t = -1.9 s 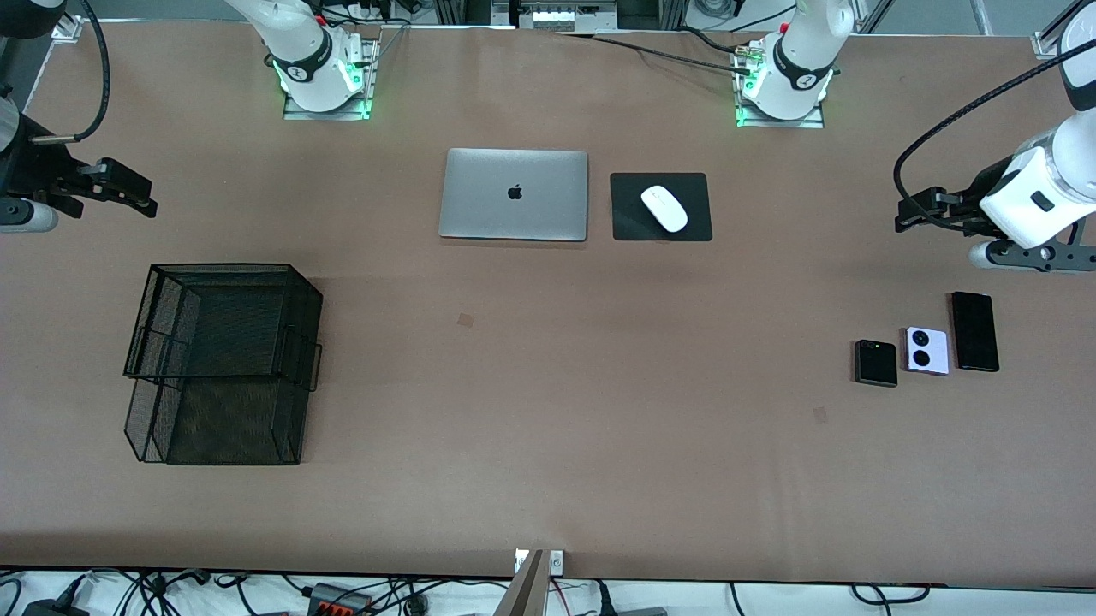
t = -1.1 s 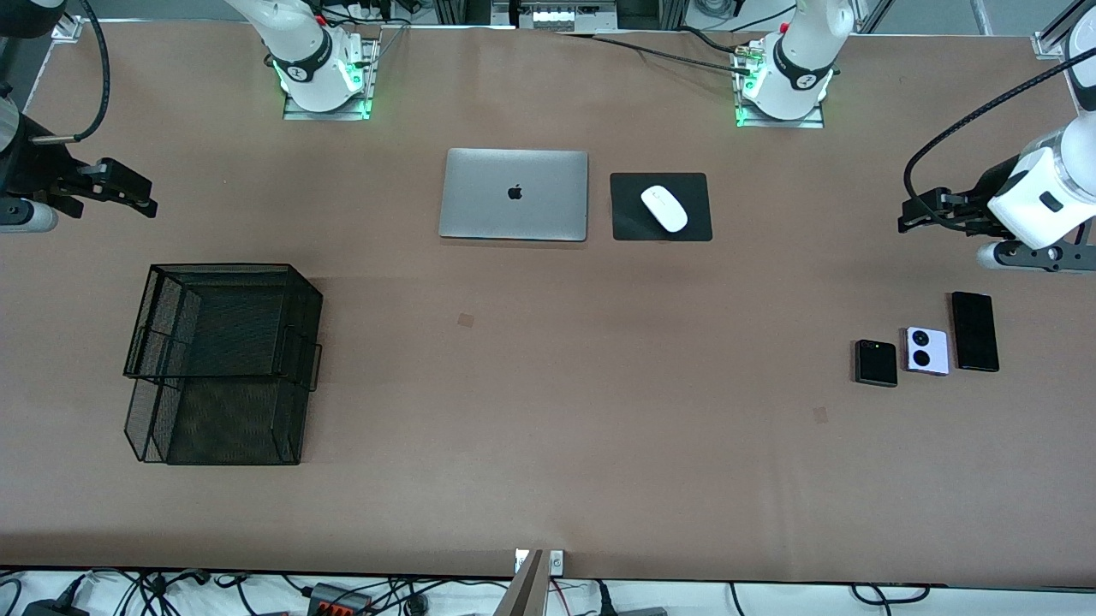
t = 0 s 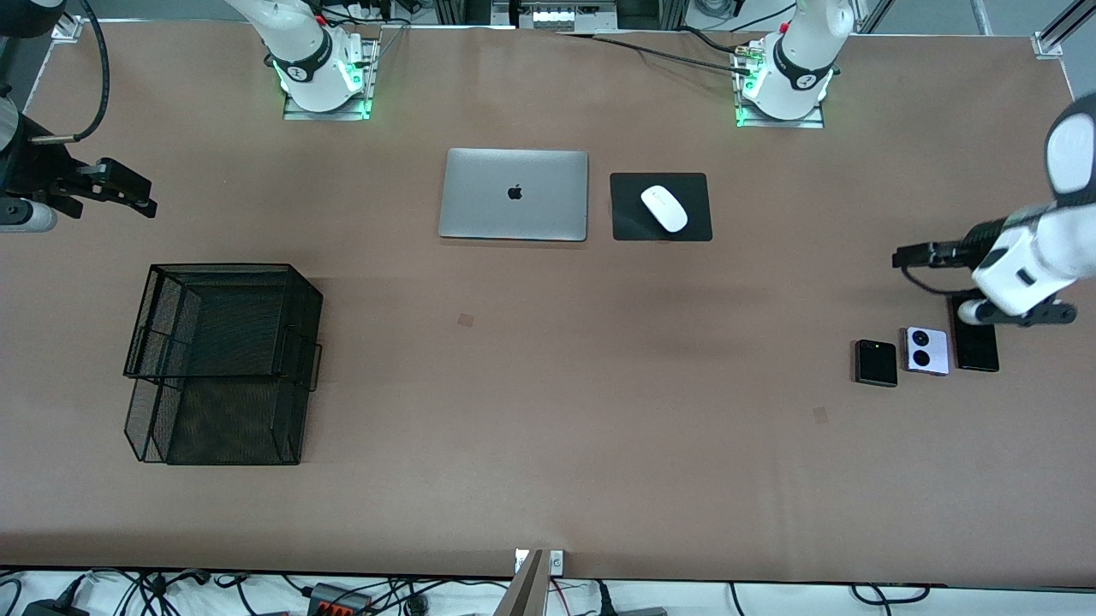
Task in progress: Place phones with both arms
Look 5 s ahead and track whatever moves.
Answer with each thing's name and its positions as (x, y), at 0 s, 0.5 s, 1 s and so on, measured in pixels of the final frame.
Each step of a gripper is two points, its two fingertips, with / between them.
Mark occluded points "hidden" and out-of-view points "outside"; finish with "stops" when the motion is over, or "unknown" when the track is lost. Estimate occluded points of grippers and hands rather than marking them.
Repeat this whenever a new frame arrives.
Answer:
small black folded phone: (875, 363) (875, 363) (875, 363) (875, 363) (875, 363) (875, 363) (874, 363) (848, 361) (769, 345) (659, 327) (576, 330)
robot's left gripper: (894, 263)/(948, 264) (877, 325)/(924, 329) (868, 337)/(912, 343) (865, 348)/(907, 354) (858, 350)/(900, 356) (853, 354)/(894, 359) (854, 354)/(887, 359) (845, 355)/(879, 359) (757, 339)/(792, 336) (633, 323)/(667, 308) (557, 332)/(590, 313)
robot's right gripper: (82, 211)/(150, 211) (83, 212)/(150, 212) (83, 219)/(150, 219) (81, 219)/(148, 220) (79, 221)/(146, 222) (78, 223)/(145, 223) (79, 223)/(147, 223) (79, 223)/(146, 224) (79, 224)/(146, 224) (79, 224)/(146, 224) (78, 235)/(144, 237)

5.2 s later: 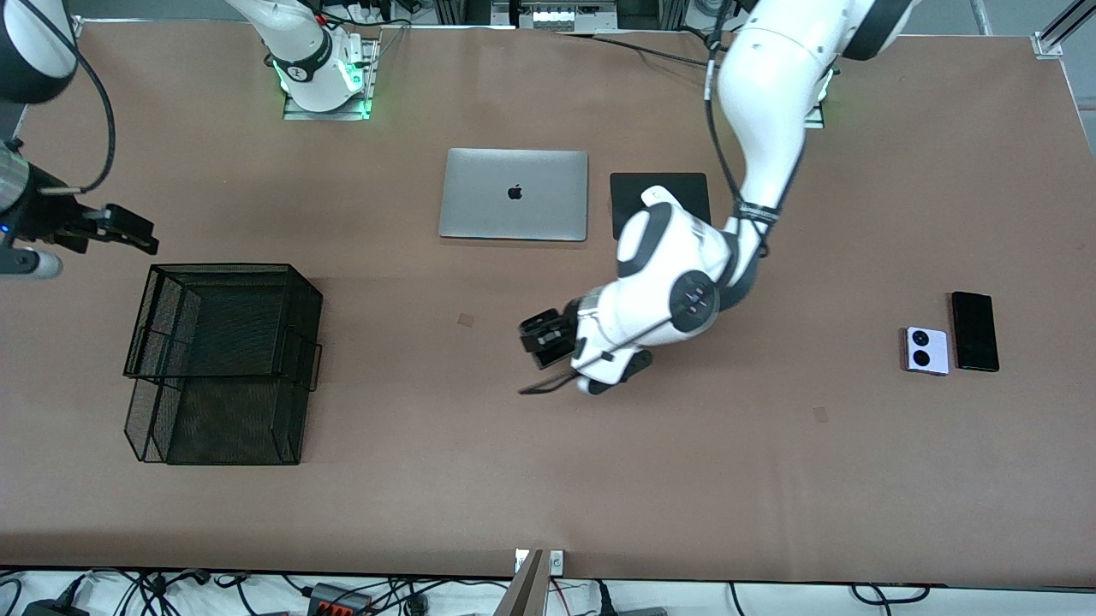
small black folded phone: (545, 337) (490, 351) stops
robot's left gripper: (524, 338)/(557, 322) (471, 347)/(506, 338) (471, 344)/(508, 344) (467, 334)/(504, 336) (469, 331)/(506, 334) (468, 331)/(512, 335) (520, 354)/(567, 357) (660, 358)/(706, 364) (790, 350)/(831, 366) (866, 347)/(910, 366) (908, 348)/(952, 363)
robot's right gripper: (89, 246)/(153, 247) (112, 272)/(172, 273) (132, 291)/(190, 292) (155, 301)/(209, 302) (154, 303)/(209, 304) (161, 304)/(215, 304) (163, 306)/(218, 305) (236, 315)/(292, 304) (384, 339)/(433, 323) (450, 344)/(496, 336) (467, 351)/(511, 344)

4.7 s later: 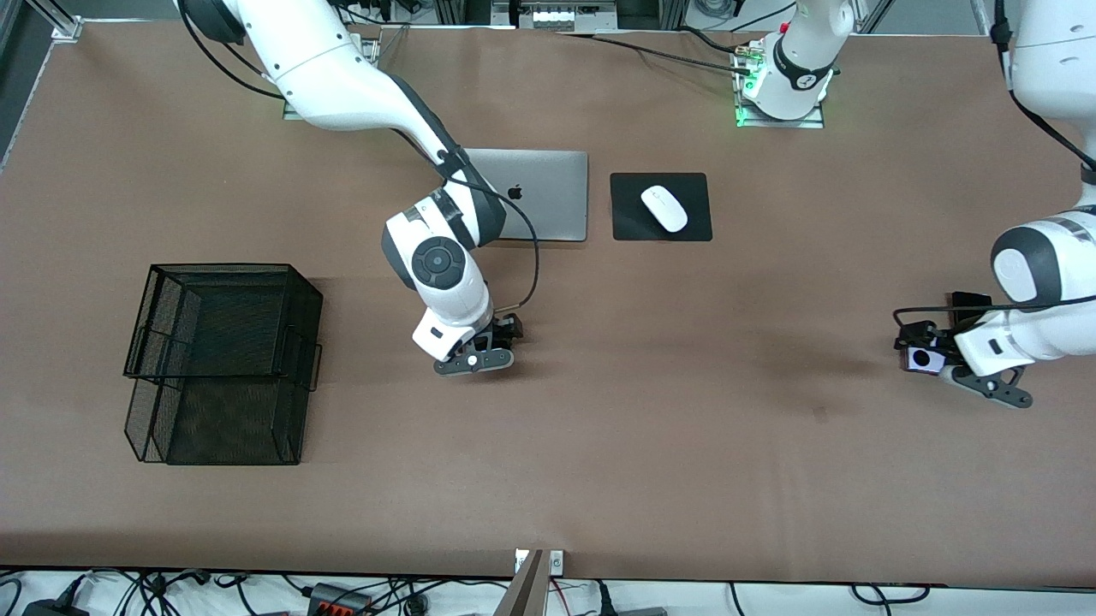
small black folded phone: (491, 344) (491, 344) (491, 344) (491, 344) (419, 336) (333, 326) (247, 316) (234, 309) (235, 301) (210, 309) (192, 320)
lavender folded phone: (926, 351) (926, 351) (926, 351) (926, 351) (926, 351) (926, 351) (926, 351) (926, 351) (926, 351) (910, 343) (839, 327)
robot's left gripper: (895, 346)/(940, 364) (905, 350)/(948, 364) (903, 350)/(946, 361) (918, 351)/(961, 355) (913, 352)/(954, 354) (908, 352)/(949, 354) (908, 355)/(950, 357) (906, 355)/(948, 358) (905, 355)/(945, 359) (895, 350)/(930, 354) (819, 334)/(857, 334)
robot's right gripper: (461, 346)/(507, 340) (470, 350)/(514, 343) (471, 352)/(515, 346) (471, 355)/(507, 350) (437, 362)/(477, 360) (309, 352)/(353, 354) (224, 328)/(269, 328) (217, 301)/(259, 302) (225, 308)/(266, 308) (188, 309)/(227, 312) (174, 324)/(214, 325)

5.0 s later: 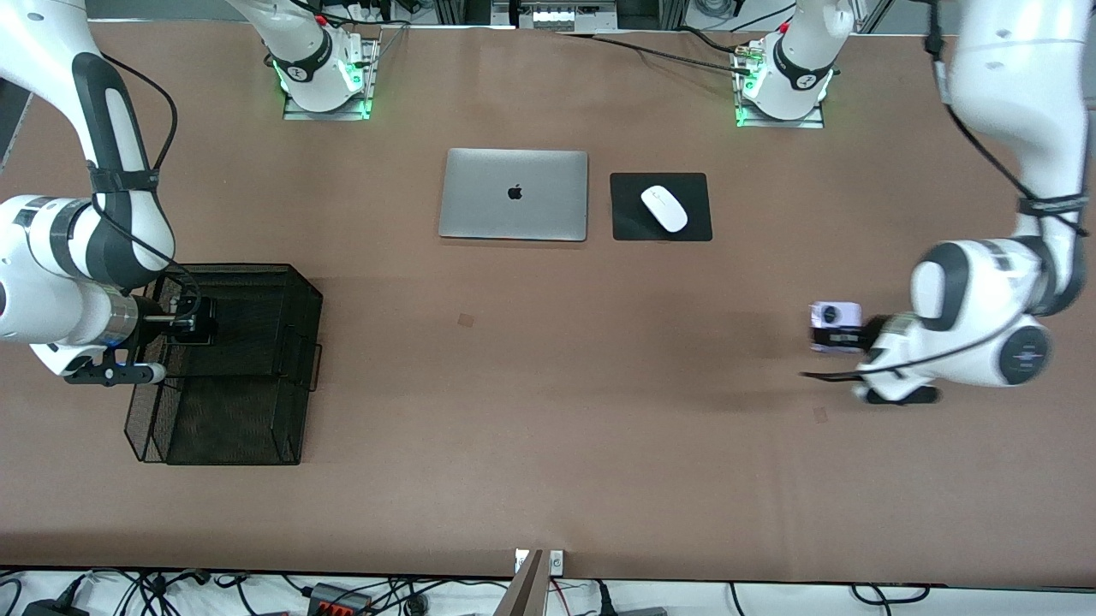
lavender folded phone: (836, 327) (701, 303) (622, 324) (544, 345) (516, 355) (507, 358) (504, 353) (502, 351) (504, 363) stops
robot's left gripper: (814, 333)/(852, 333) (680, 315)/(718, 306) (588, 334)/(624, 324) (524, 357)/(558, 347) (497, 365)/(529, 356) (487, 359)/(524, 360) (481, 347)/(518, 352) (483, 347)/(522, 352) (489, 357)/(533, 362) (563, 382)/(609, 384) (671, 364)/(714, 366)
robot's right gripper: (173, 324)/(213, 325) (160, 330)/(202, 330) (120, 326)/(177, 326) (75, 328)/(139, 328) (58, 306)/(125, 306) (61, 306)/(128, 306) (67, 307)/(133, 306) (71, 308)/(138, 307) (73, 308)/(139, 307) (115, 316)/(179, 311) (210, 334)/(269, 321)

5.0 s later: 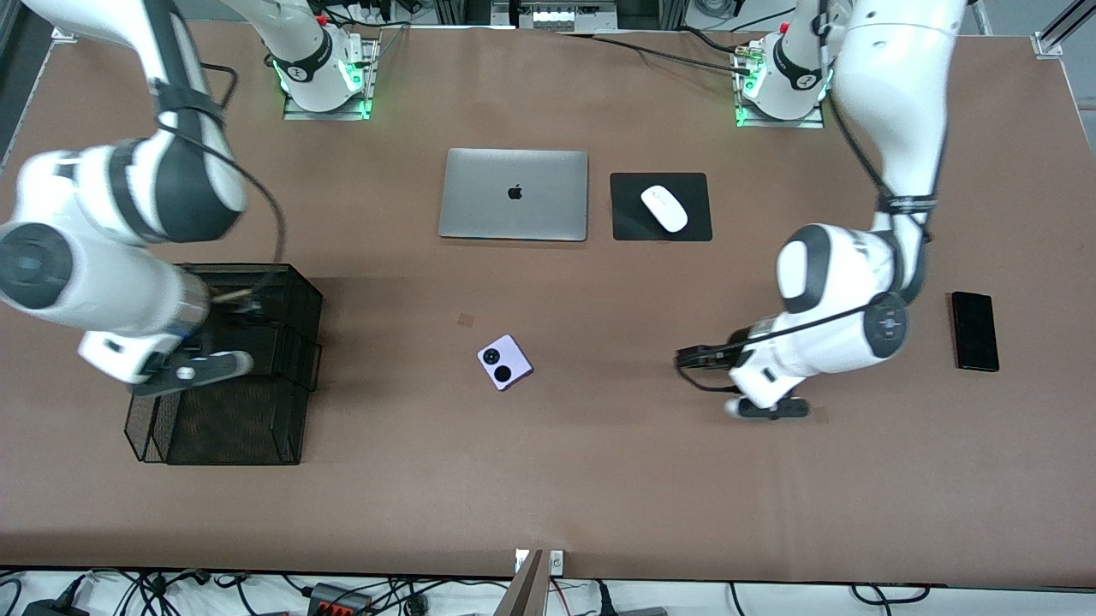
lavender folded phone: (504, 363) (504, 363) (504, 363) (504, 363) (504, 363) (504, 363) (504, 363) (451, 370) (318, 380) (244, 393) (217, 405)
robot's left gripper: (675, 363)/(718, 365) (772, 347)/(819, 351) (867, 334)/(916, 342) (908, 330)/(956, 338) (943, 341)/(991, 353) (964, 333)/(1010, 346) (962, 329)/(1006, 342) (959, 328)/(1002, 339) (954, 328)/(996, 337) (955, 329)/(991, 337) (949, 328)/(983, 336)
robot's right gripper: (215, 335)/(274, 321) (362, 350)/(410, 327) (461, 348)/(504, 326) (475, 365)/(516, 342) (482, 369)/(522, 347) (481, 372)/(520, 350) (485, 372)/(519, 353) (440, 383)/(480, 366) (281, 373)/(329, 370) (213, 390)/(261, 392) (198, 397)/(242, 400)

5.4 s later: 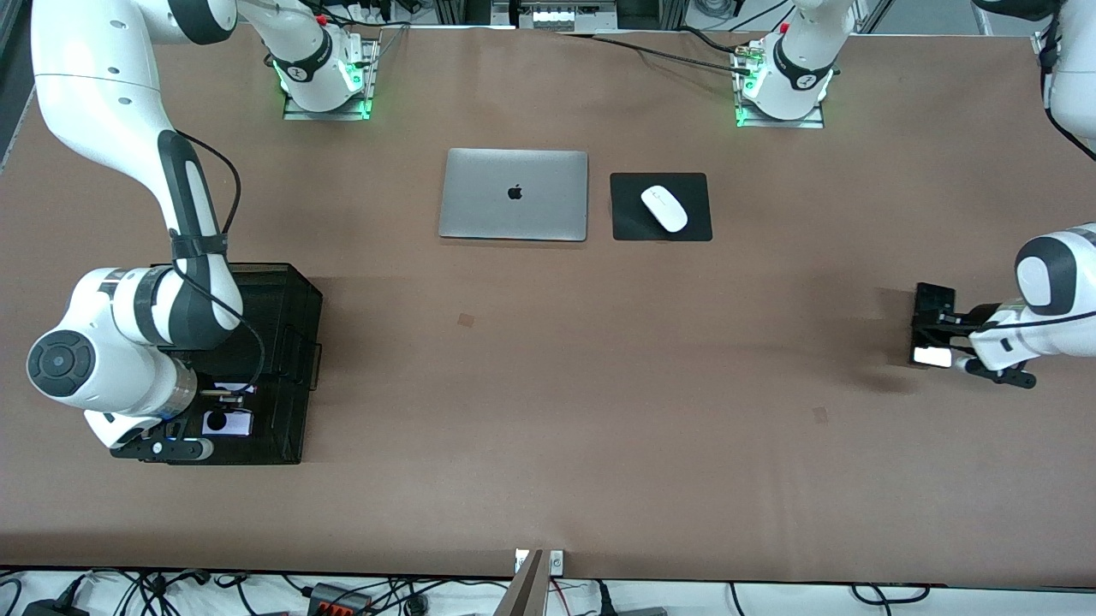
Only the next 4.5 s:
long black smartphone: (933, 325) (876, 323) (791, 315) (697, 322) (611, 339) (546, 352) (508, 356) (492, 354) (496, 349) (505, 347)
robot's left gripper: (915, 322)/(948, 331) (861, 319)/(896, 324) (773, 315)/(810, 314) (677, 328)/(711, 317) (597, 348)/(627, 334) (532, 365)/(556, 344) (489, 367)/(511, 345) (467, 358)/(500, 352) (475, 342)/(511, 347) (484, 341)/(520, 346)
robot's right gripper: (210, 402)/(253, 404) (220, 400)/(262, 402) (196, 410)/(248, 412) (145, 371)/(205, 373) (138, 340)/(200, 341) (136, 322)/(197, 324) (172, 316)/(232, 315) (244, 329)/(301, 321) (286, 333)/(340, 323) (299, 334)/(352, 323)

